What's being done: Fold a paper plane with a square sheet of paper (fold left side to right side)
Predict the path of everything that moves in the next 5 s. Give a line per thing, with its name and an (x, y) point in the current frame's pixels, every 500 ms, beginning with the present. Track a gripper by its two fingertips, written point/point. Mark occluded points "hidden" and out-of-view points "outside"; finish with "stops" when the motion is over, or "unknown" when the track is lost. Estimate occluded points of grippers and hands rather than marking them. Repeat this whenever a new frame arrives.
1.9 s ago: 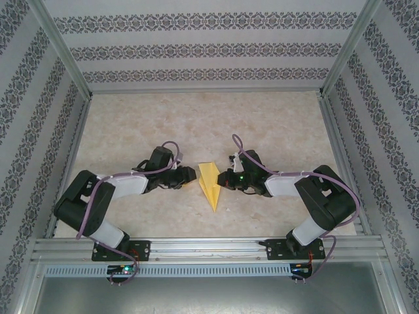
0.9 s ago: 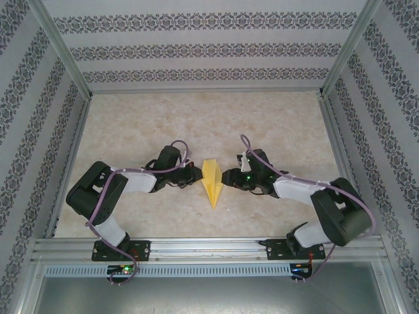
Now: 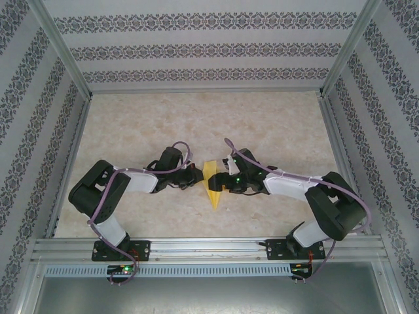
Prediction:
yellow paper plane: (211, 181) (212, 181) (212, 182) (212, 182) (212, 183) (214, 169) (217, 151) (217, 146) stops
robot's left gripper: (205, 178)/(205, 178) (205, 178)/(205, 178) (205, 178)/(205, 178) (205, 179)/(205, 179) (206, 181)/(206, 181) (192, 172)/(199, 169) (158, 173)/(172, 170) (158, 179)/(173, 176) (158, 178)/(173, 175) (154, 177)/(168, 173) (153, 177)/(167, 172)
robot's right gripper: (209, 187)/(222, 189) (206, 186)/(217, 187) (210, 189)/(218, 189) (213, 192)/(217, 192) (213, 194)/(215, 194) (216, 185)/(216, 185) (218, 154)/(218, 154) (219, 156)/(219, 156) (215, 156)/(221, 156) (217, 157)/(225, 157) (218, 156)/(226, 156)

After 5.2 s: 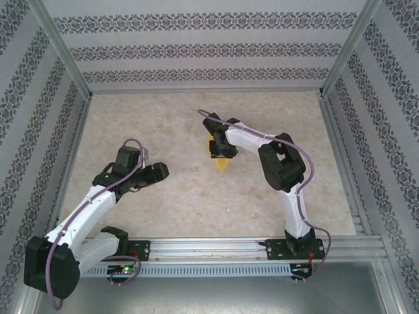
robot's left gripper: (152, 177)/(166, 172) (152, 177)/(166, 171) (152, 177)/(166, 171) (152, 176)/(166, 171) (147, 172)/(162, 167) (136, 164)/(157, 158) (128, 160)/(150, 153) (126, 161)/(148, 155) (123, 161)/(147, 156) stops
robot's right gripper: (218, 156)/(226, 156) (216, 153)/(224, 154) (216, 152)/(224, 152) (216, 152)/(224, 153) (215, 151)/(231, 150) (231, 151)/(255, 150) (263, 155)/(288, 157) (280, 154)/(305, 157) (285, 159)/(308, 163) (277, 148)/(300, 150) (274, 142)/(296, 144)

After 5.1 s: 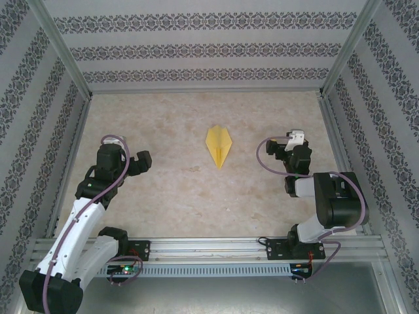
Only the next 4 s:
robot's left gripper: (122, 160)/(145, 155) (114, 163)/(139, 160) (115, 166)/(139, 165) (128, 156)/(151, 157) (134, 150)/(156, 153) (130, 147)/(152, 151) (130, 154)/(152, 157) (126, 141)/(148, 142) (126, 142)/(148, 143)

